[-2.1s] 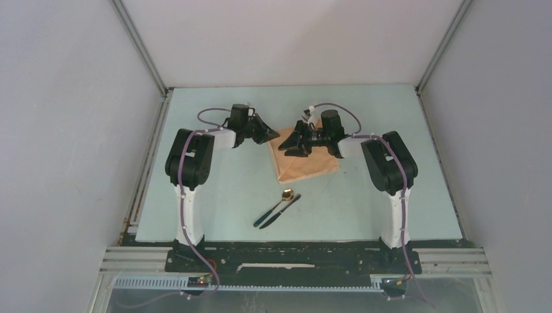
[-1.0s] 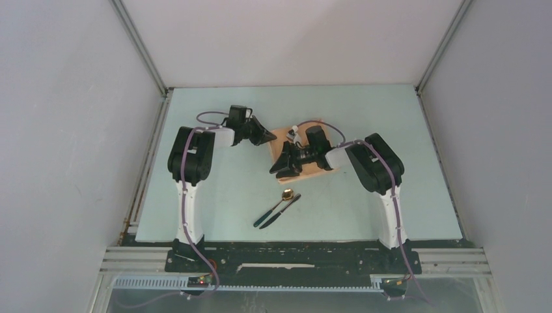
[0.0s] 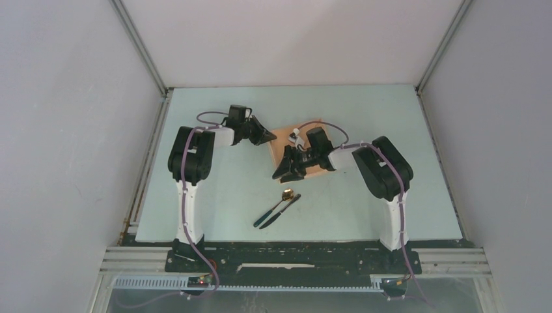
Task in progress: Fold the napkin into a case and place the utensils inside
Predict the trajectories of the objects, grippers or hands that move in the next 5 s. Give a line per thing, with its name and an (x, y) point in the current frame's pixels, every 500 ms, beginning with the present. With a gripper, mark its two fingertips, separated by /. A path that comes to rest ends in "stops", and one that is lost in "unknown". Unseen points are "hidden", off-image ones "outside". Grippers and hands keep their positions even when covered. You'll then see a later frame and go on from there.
robot's left gripper: (275, 137)/(275, 137) (272, 135)/(275, 131) (244, 123)/(252, 115) (204, 145)/(214, 135) (203, 147)/(213, 138) (203, 147)/(213, 138) (209, 151)/(218, 142) (240, 163)/(246, 150) (258, 149)/(263, 136) (242, 154)/(248, 140) (229, 157)/(237, 145)
robot's right gripper: (273, 177)/(280, 181) (278, 170)/(287, 171) (274, 166)/(283, 162) (275, 174)/(280, 172) (274, 177)/(279, 174) (275, 180)/(281, 177) (280, 177)/(280, 177) (283, 173)/(283, 173) (281, 173)/(281, 173) (276, 177)/(277, 177) (276, 180)/(283, 176)

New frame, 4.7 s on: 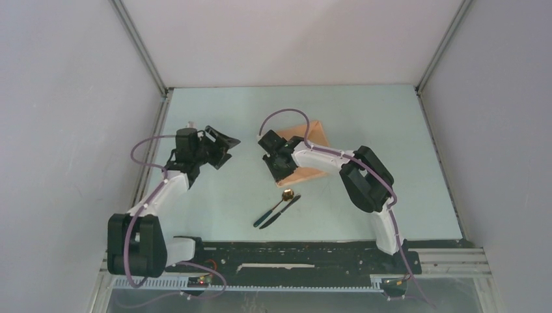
peach cloth napkin: (301, 153) (301, 153) (301, 153) (301, 152) (301, 151) (302, 150) (303, 150) (303, 150) (291, 152) (260, 159) (180, 178)
robot's left gripper: (231, 154)/(239, 141) (229, 158)/(237, 146) (229, 159)/(237, 146) (228, 159)/(236, 147) (247, 163)/(253, 148) (262, 146)/(268, 134) (265, 145)/(270, 135) (267, 140)/(270, 135) (267, 137)/(267, 137) (224, 135)/(224, 135) (161, 133)/(161, 133)
robot's right gripper: (278, 180)/(282, 178) (274, 181)/(282, 176) (273, 182)/(280, 177) (279, 177)/(279, 177) (283, 173)/(283, 173) (285, 166)/(285, 166) (284, 166)/(284, 166) (284, 166)/(284, 166) (283, 167)/(283, 167) (248, 172)/(248, 172) (198, 182)/(198, 182)

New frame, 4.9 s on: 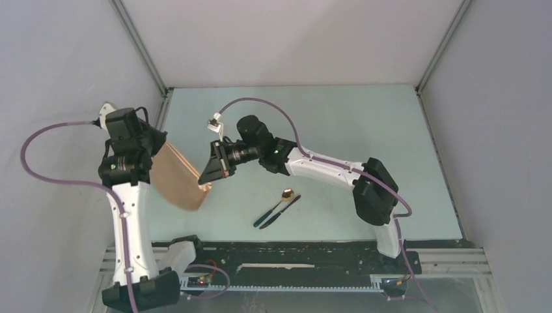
peach cloth napkin: (177, 177) (208, 188) (220, 177) stops
robot's left gripper: (162, 133)/(162, 133) (218, 152)/(218, 152) (230, 144)/(235, 140) (211, 130)/(228, 119) (210, 167)/(228, 157) (211, 166)/(229, 156) (212, 166)/(229, 156) (214, 168)/(231, 158) (218, 197)/(224, 190) (214, 203)/(220, 196) (189, 167)/(198, 151)
robot's right gripper: (199, 183)/(199, 183) (238, 182)/(238, 182) (254, 181)/(257, 181) (259, 178)/(271, 175) (251, 187)/(259, 185) (254, 187)/(259, 185) (262, 183)/(262, 183) (261, 183)/(264, 182) (254, 177)/(261, 176) (251, 180)/(257, 181) (239, 169)/(249, 169)

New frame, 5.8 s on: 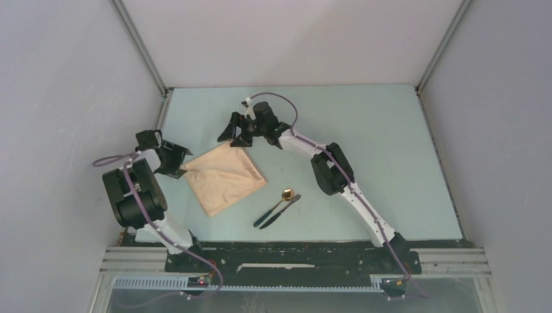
peach cloth napkin: (224, 177) (224, 177) (223, 176) (223, 176) (223, 176) (223, 176) (223, 176) (235, 172) (241, 169) stops
robot's left gripper: (185, 171)/(191, 155) (184, 170)/(190, 153) (197, 153)/(210, 139) (208, 151)/(228, 141) (207, 152)/(227, 142) (206, 152)/(226, 142) (206, 154)/(226, 144) (203, 158)/(223, 148) (186, 181)/(199, 163) (178, 190)/(189, 169) (174, 192)/(186, 171)
robot's right gripper: (219, 140)/(231, 145) (223, 140)/(235, 145) (250, 154)/(265, 156) (259, 179)/(272, 181) (262, 180)/(267, 181) (266, 178)/(267, 178) (260, 181)/(265, 182) (275, 173)/(275, 173) (278, 150)/(293, 147) (233, 205)/(240, 189) (239, 208)/(244, 198)

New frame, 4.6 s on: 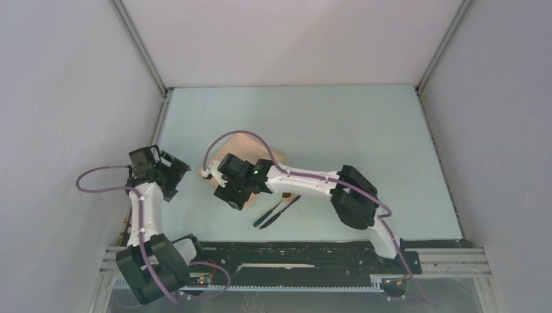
peach cloth napkin: (241, 169) (241, 168) (241, 168) (244, 166) (246, 164) (248, 162) (248, 161) (249, 161) stops
robot's left gripper: (176, 190)/(188, 169) (175, 192)/(186, 171) (189, 188)/(198, 168) (202, 188)/(205, 169) (203, 177)/(204, 170) (207, 159)/(207, 159) (218, 151)/(218, 151) (226, 146)/(226, 146) (232, 146)/(232, 146) (234, 147)/(234, 147) (237, 148)/(237, 148)
robot's right gripper: (233, 205)/(240, 193) (240, 206)/(244, 198) (243, 198)/(243, 198) (247, 183)/(247, 183) (246, 183)/(246, 183) (254, 180)/(254, 180) (258, 177)/(258, 177) (262, 177)/(262, 177) (263, 179)/(263, 179) (264, 180)/(264, 180) (257, 174)/(269, 169)

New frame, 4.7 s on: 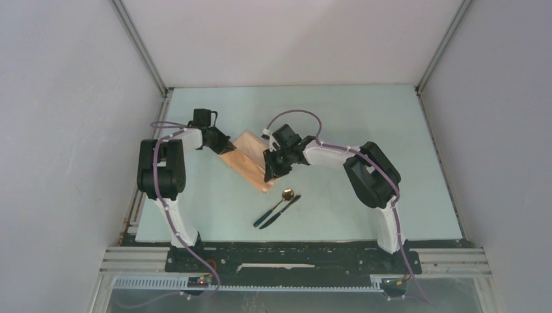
robot's left gripper: (235, 148)/(235, 148) (238, 148)/(238, 148) (239, 145)/(239, 145) (241, 147)/(241, 147) (240, 145)/(240, 145) (238, 147)/(242, 141) (226, 142)/(228, 138) (233, 151)/(233, 151) stops
robot's right gripper: (265, 181)/(269, 179) (247, 167)/(258, 163) (241, 170)/(251, 168) (235, 171)/(242, 170) (239, 178)/(245, 176) (245, 184)/(250, 183) (245, 183)/(250, 183) (244, 183)/(250, 183) (235, 173)/(242, 173) (228, 172)/(236, 171) (241, 186)/(249, 184)

